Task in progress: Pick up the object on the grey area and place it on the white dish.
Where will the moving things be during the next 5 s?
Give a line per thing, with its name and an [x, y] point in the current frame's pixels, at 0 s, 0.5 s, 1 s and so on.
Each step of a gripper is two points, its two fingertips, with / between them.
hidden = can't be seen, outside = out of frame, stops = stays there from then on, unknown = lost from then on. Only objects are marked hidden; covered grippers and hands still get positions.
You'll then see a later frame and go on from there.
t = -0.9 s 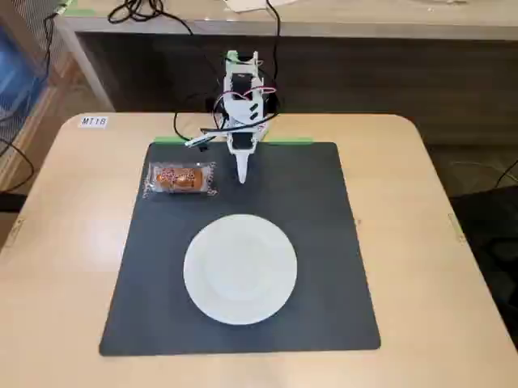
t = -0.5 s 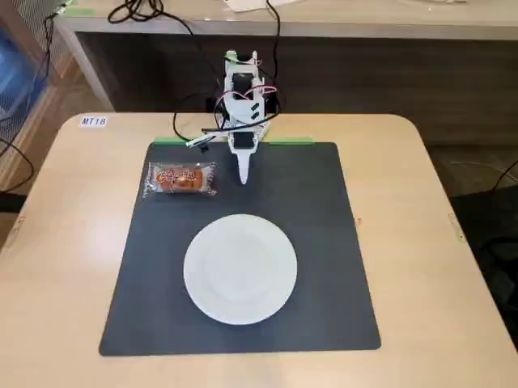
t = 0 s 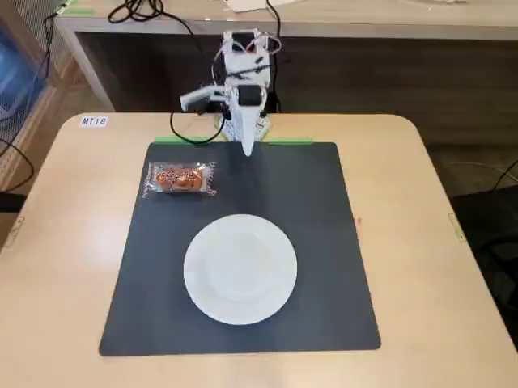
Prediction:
wrapped brown pastry: [180, 179] [180, 179] [180, 179] [180, 179] [180, 179] [180, 179] [179, 180] [181, 184] [190, 197] [199, 211] [213, 225]
white robot gripper: [248, 155]/[248, 152] [218, 156]/[219, 152] [189, 157]/[189, 153] [184, 191]/[185, 169] [174, 195]/[186, 166] [181, 204]/[189, 172] [186, 203]/[191, 176] [191, 205]/[194, 182] [199, 217]/[202, 197] [207, 229]/[209, 211] [221, 244]/[221, 223]

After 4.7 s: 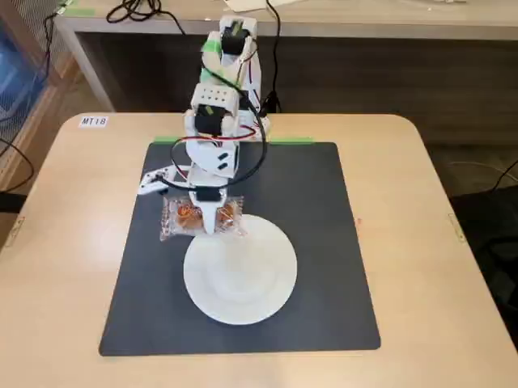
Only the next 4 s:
wrapped brown pastry: [202, 217] [220, 231] [237, 246] [244, 252] stops
white robot gripper: [210, 234]/[212, 217] [227, 250]/[227, 227] [244, 267]/[242, 238] [250, 272]/[247, 240] [242, 234]/[241, 212] [234, 178]/[234, 172] [238, 177]/[238, 173] [239, 181]/[239, 177] [241, 182]/[241, 178]

